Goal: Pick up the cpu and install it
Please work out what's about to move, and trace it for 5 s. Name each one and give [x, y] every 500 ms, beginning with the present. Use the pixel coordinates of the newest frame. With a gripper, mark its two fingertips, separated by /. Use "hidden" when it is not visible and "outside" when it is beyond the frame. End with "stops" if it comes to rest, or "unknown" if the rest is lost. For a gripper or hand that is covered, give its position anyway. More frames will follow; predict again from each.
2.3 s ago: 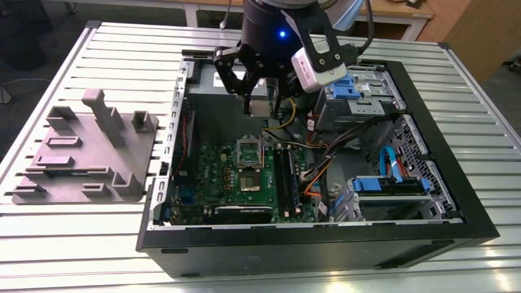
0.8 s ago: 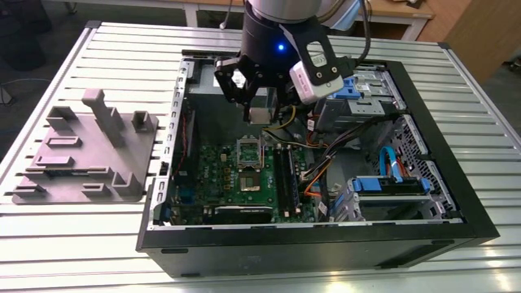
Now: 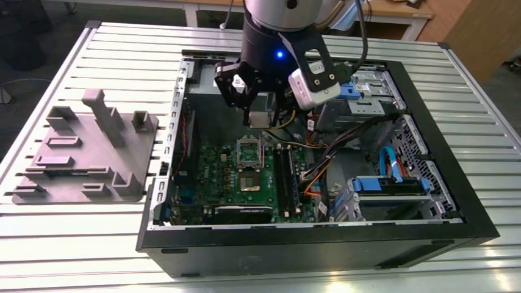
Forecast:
square silver CPU chip: [260, 120] [260, 120] [259, 121] [259, 123] [259, 125] [258, 128] [258, 129] [258, 129] [257, 131] [256, 133] [256, 137]
gripper: [274, 126]/[250, 125] [274, 126]/[250, 125] [274, 126]/[250, 126] [274, 128]/[250, 128] [273, 132]/[250, 131] [273, 134]/[250, 134] [273, 135]/[250, 135] [272, 136]/[250, 136] [272, 137]/[249, 136] [271, 139]/[248, 139] [270, 143]/[248, 142]

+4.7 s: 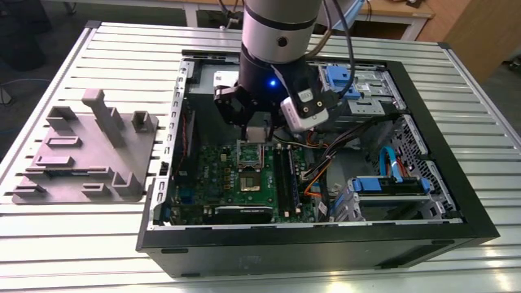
square silver CPU chip: [256, 134] [256, 139] [256, 142] [256, 145] [255, 148] [255, 151] [254, 154] [254, 157] stops
gripper: [270, 140]/[248, 140] [270, 144]/[248, 144] [270, 149]/[248, 149] [270, 151]/[248, 151] [270, 154]/[248, 154] [269, 158]/[248, 158] [269, 161]/[248, 161] [269, 163]/[248, 163] stops

